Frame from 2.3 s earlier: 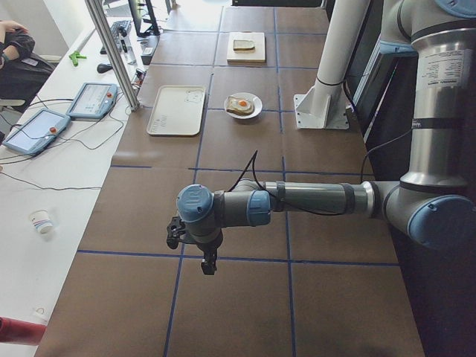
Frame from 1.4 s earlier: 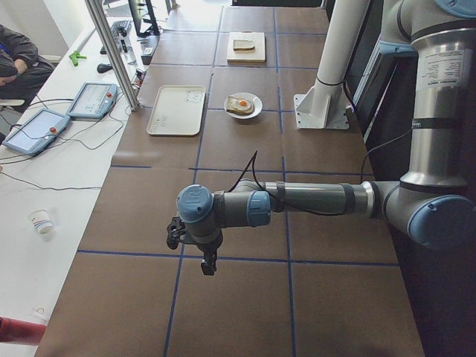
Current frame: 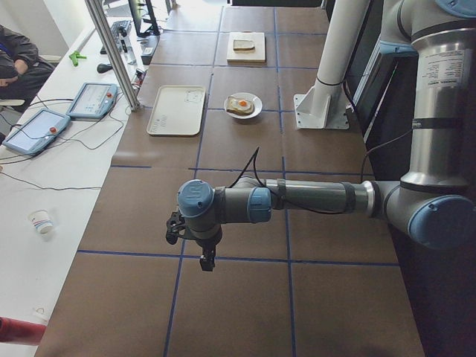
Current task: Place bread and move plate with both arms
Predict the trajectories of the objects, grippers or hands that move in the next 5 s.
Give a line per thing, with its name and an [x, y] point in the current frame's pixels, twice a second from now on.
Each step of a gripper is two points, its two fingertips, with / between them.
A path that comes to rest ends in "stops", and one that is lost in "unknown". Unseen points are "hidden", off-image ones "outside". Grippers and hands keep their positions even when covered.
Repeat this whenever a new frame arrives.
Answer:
robot's right gripper: [229, 6]/[229, 0] [235, 14]/[236, 9] [237, 31]/[239, 26] [240, 40]/[242, 34] [242, 44]/[244, 38] [243, 44]/[245, 40] stops

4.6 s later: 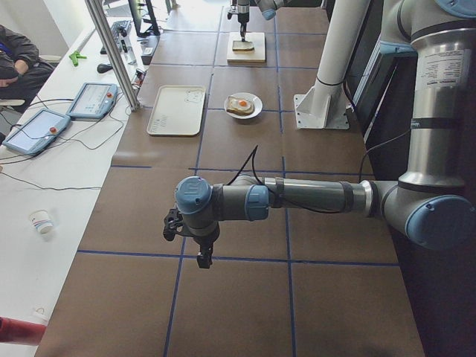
plain bread slice: [243, 45] [243, 46] [238, 43] [234, 39] [222, 38] [217, 46] [230, 73] [240, 94] [244, 102] stops
robot's right gripper: [243, 43]/[243, 43] [243, 42]/[243, 42] [241, 41]/[241, 41] [235, 34]/[235, 34] [222, 29]/[222, 29] [215, 40]/[216, 40] [233, 70]/[233, 70] [247, 91]/[247, 91] [247, 95]/[247, 95] [246, 94]/[246, 94] [241, 88]/[242, 88]

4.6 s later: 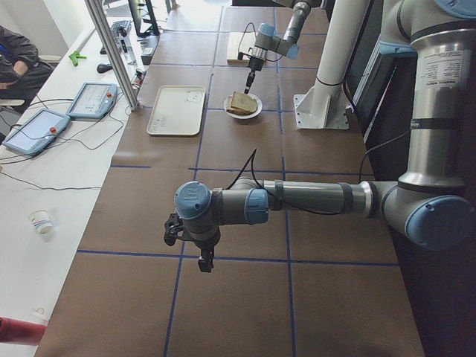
robot's left gripper: [211, 266]/[216, 239] [205, 260]/[211, 233] [195, 222]/[201, 198] [207, 178]/[207, 156] [216, 151]/[212, 131] [231, 130]/[226, 114] [241, 123]/[237, 111] [247, 123]/[244, 113] [248, 121]/[246, 113] [250, 120]/[248, 113] [251, 118]/[248, 111]
robot's right gripper: [246, 94]/[246, 94] [240, 87]/[241, 87] [228, 71]/[231, 69] [226, 58]/[225, 50] [226, 41]/[224, 32] [228, 28]/[226, 20] [227, 23]/[225, 17] stops

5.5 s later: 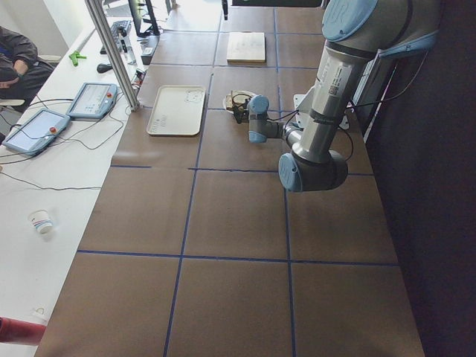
plain bread slice: [242, 100] [230, 94] [218, 88] [206, 82] [179, 97] [169, 104] stops
white round plate: [242, 103] [230, 99] [218, 95] [206, 91] [182, 105] [172, 112] stops
toast with fried egg: [239, 103] [227, 99] [216, 95] [204, 90] [179, 105] [169, 111] stops
robot's left gripper: [250, 114]/[249, 112] [247, 103]/[247, 102] [235, 94]/[234, 93] [210, 94]/[209, 94] [186, 107]/[186, 106] [187, 111]/[185, 109] [200, 120]/[190, 107] [200, 124]/[192, 109] [188, 162]/[187, 145] [184, 214]/[191, 194] [207, 255]/[214, 229]
robot's right gripper: [226, 22]/[225, 15] [227, 20]/[226, 13] [231, 16]/[230, 9] [238, 11]/[237, 5] [240, 9]/[239, 3] stops

